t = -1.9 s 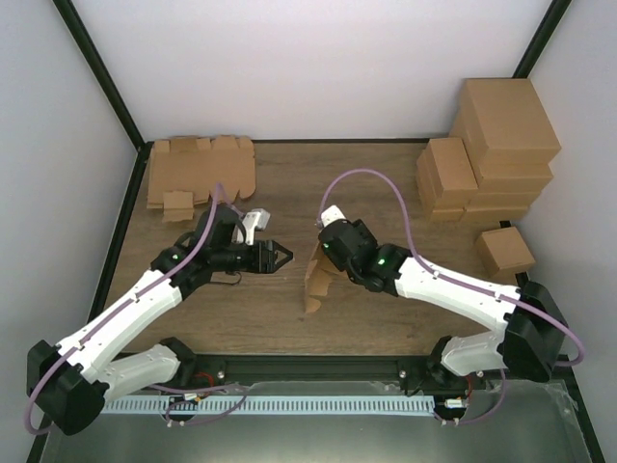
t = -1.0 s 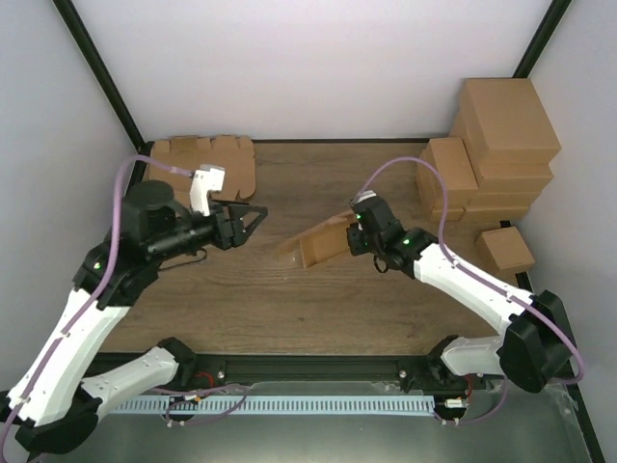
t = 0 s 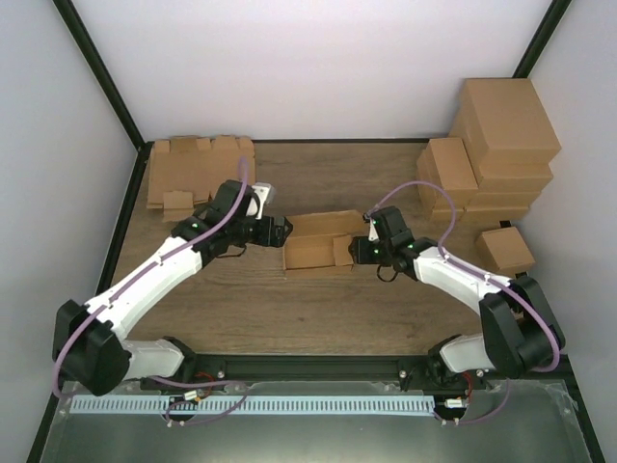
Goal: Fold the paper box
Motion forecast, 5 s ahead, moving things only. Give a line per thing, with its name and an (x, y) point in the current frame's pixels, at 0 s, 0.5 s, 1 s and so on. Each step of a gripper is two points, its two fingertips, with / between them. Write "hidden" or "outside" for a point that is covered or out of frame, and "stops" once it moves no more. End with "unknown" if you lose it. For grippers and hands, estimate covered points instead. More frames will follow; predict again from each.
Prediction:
robot's left gripper: (264, 222)/(292, 228) (277, 223)/(295, 225) (290, 224)/(298, 224) (290, 227)/(296, 228) (288, 234)/(293, 235) (287, 238)/(292, 239) (285, 239)/(291, 240) (273, 235)/(291, 237) (263, 244)/(283, 246) (267, 243)/(282, 245) (270, 236)/(281, 236)
robot's right gripper: (349, 249)/(364, 249) (348, 252)/(362, 252) (352, 251)/(367, 251) (361, 246)/(381, 246) (354, 255)/(370, 253) (342, 260)/(353, 257) (349, 256)/(350, 255) (340, 260)/(357, 257) (334, 244)/(356, 241) (351, 233)/(372, 228) (344, 223)/(365, 214)

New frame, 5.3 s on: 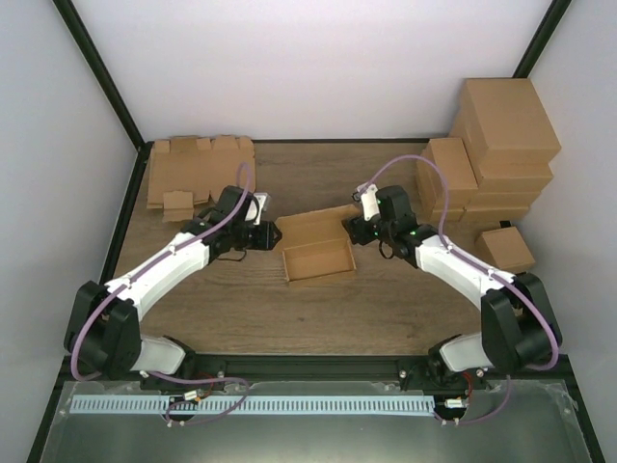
brown cardboard box: (316, 244) (313, 242) (311, 248) (310, 252) (312, 254) (313, 255) (313, 258) (307, 268) (304, 271) (305, 274) (306, 276)
robot's left gripper: (270, 235)/(280, 235) (273, 238)/(276, 238) (275, 237)/(278, 237) (277, 240)/(279, 240) (279, 244)/(281, 244) (279, 253)/(282, 252) (260, 234)/(286, 234) (284, 240)/(301, 248) (294, 253)/(299, 255) (294, 260)/(297, 262) (294, 262)/(298, 264)
robot's right gripper: (343, 222)/(366, 211) (344, 222)/(354, 218) (343, 236)/(346, 235) (340, 244)/(342, 244) (345, 242)/(347, 243) (346, 247)/(347, 247) (344, 247)/(345, 247) (331, 250)/(332, 250) (323, 252)/(331, 249) (319, 255)/(340, 249) (335, 289)/(356, 288)

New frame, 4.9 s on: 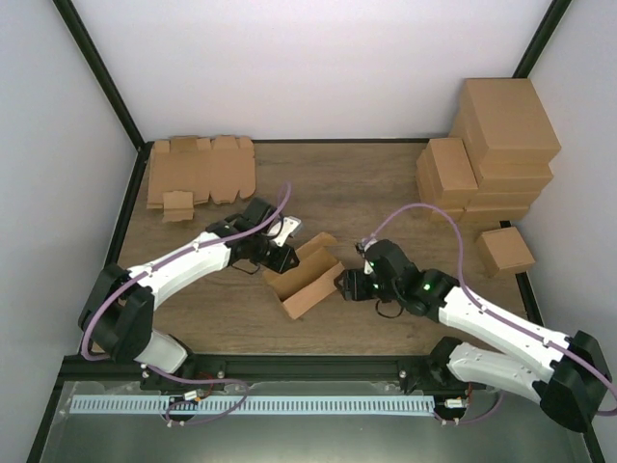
brown cardboard box: (305, 276) (309, 277) (311, 279) (314, 281) (314, 284) (313, 285) stops
robot's left gripper: (294, 261)/(298, 263) (298, 263)/(302, 264) (306, 271)/(310, 272) (309, 275)/(318, 279) (305, 276)/(315, 280) (305, 277)/(316, 280) (304, 284)/(320, 289) (306, 285)/(327, 294) (303, 272)/(328, 284) (284, 266)/(311, 276) (276, 308)/(299, 309)
robot's right gripper: (335, 282)/(356, 280) (322, 299)/(339, 301) (314, 293)/(329, 295) (315, 287)/(329, 289) (318, 286)/(329, 288) (317, 285)/(326, 287) (318, 286)/(328, 288) (319, 287)/(327, 289) (321, 285)/(332, 287) (335, 254)/(350, 251) (322, 246)/(333, 229)

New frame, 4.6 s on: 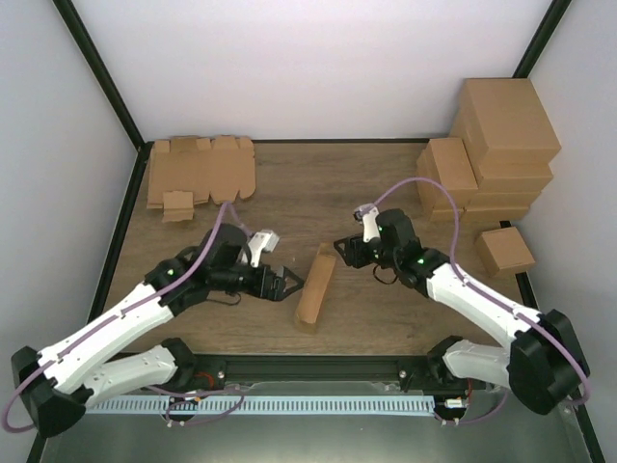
brown cardboard box: (315, 288) (316, 288) (316, 288) (318, 286) (312, 261) (316, 251) stops
robot's left gripper: (278, 277)/(303, 284) (277, 311)/(300, 310) (280, 311)/(303, 310) (279, 309)/(303, 307) (262, 269)/(286, 261) (250, 233)/(279, 232) (255, 229)/(281, 232) (270, 241)/(288, 246) (270, 244)/(283, 247) (280, 240)/(282, 240) (282, 241)/(282, 241)
robot's right gripper: (334, 245)/(350, 239) (319, 243)/(327, 224) (324, 251)/(325, 237) (324, 246)/(324, 244) (338, 233)/(338, 233) (350, 226)/(351, 225) (354, 227)/(354, 227) (354, 235)/(358, 235) (354, 236)/(357, 235) (355, 237)/(355, 237) (352, 238)/(352, 238)

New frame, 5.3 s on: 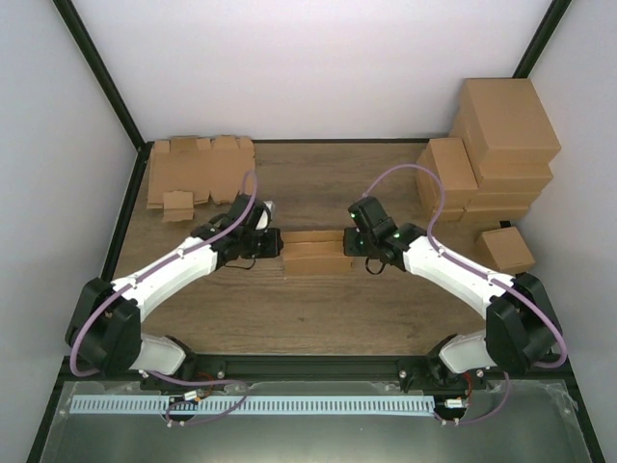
robot's left gripper: (281, 245)/(282, 245) (281, 247)/(281, 247) (282, 247)/(283, 247) (282, 247)/(283, 247) (282, 249)/(282, 249) (283, 251)/(283, 250) (284, 254)/(284, 254) (284, 254)/(284, 254) (284, 255)/(284, 255) (284, 255)/(284, 255) (275, 264)/(286, 263)
robot's right gripper: (351, 240)/(351, 240) (349, 241)/(349, 241) (350, 242)/(351, 242) (351, 242)/(351, 242) (351, 242)/(351, 242) (351, 243)/(351, 243) (354, 245)/(354, 245) (353, 246)/(353, 246) (353, 248)/(353, 248) (353, 252)/(353, 252) (351, 263)/(364, 265)

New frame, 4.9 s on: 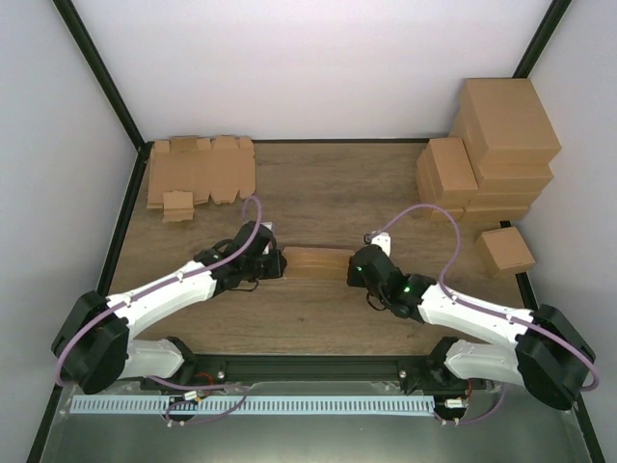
robot's left gripper: (278, 263)/(286, 262) (275, 254)/(289, 253) (281, 236)/(286, 236) (301, 222)/(301, 222) (301, 228)/(302, 228) (301, 236)/(301, 236) (301, 242)/(301, 242) (301, 244)/(301, 244) (300, 239)/(301, 239) stops
robot's right gripper: (350, 261)/(360, 262) (346, 273)/(370, 273) (345, 258)/(364, 259) (344, 237)/(344, 237) (344, 249)/(344, 249) (344, 258)/(344, 259) (342, 249)/(342, 249) (344, 257)/(344, 257) (345, 252)/(345, 253) (345, 252)/(345, 253) (343, 246)/(343, 246)

